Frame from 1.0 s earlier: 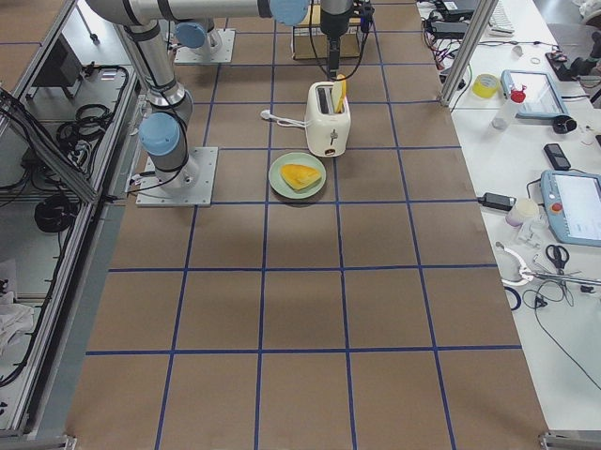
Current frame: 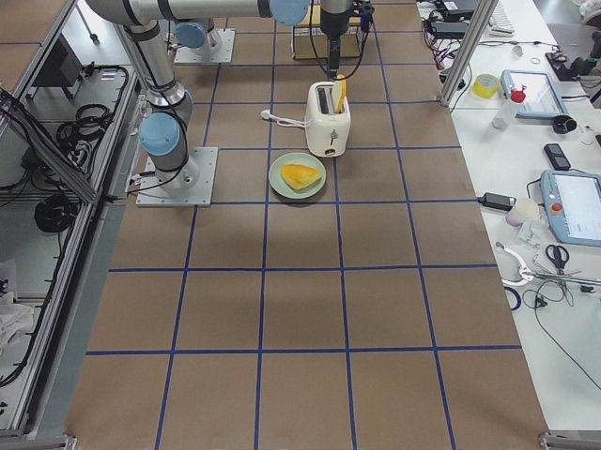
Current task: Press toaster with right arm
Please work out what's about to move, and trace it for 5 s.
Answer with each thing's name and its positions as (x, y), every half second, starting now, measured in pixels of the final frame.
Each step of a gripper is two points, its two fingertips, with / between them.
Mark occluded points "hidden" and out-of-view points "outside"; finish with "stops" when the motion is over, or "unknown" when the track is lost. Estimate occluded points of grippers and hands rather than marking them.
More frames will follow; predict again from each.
robot gripper: (333, 78)/(333, 75) (337, 77)/(337, 75) (341, 78)/(341, 75) (343, 91)/(343, 88) (345, 106)/(345, 103) (346, 121)/(347, 118) (346, 131)/(348, 128) (344, 133)/(346, 131) (343, 134)/(345, 133) stops

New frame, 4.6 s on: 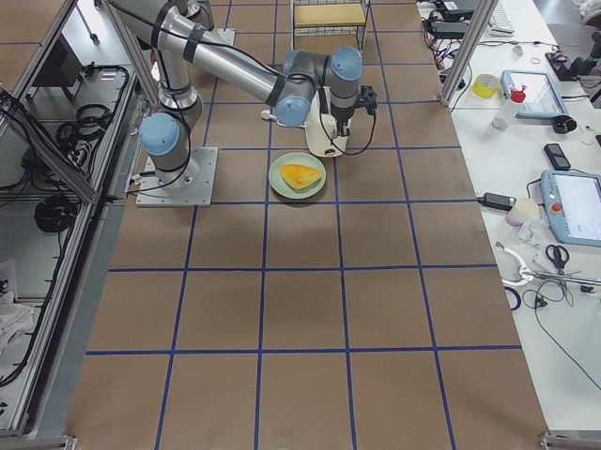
robot gripper: (342, 136)/(344, 134) (341, 139)/(343, 137) (340, 142)/(341, 140) (340, 141)/(342, 139) (341, 136)/(343, 134) (342, 131)/(344, 128) (338, 117)/(340, 114) (332, 99)/(334, 97) (326, 81)/(328, 79) (329, 73)/(331, 71) (338, 69)/(338, 67)

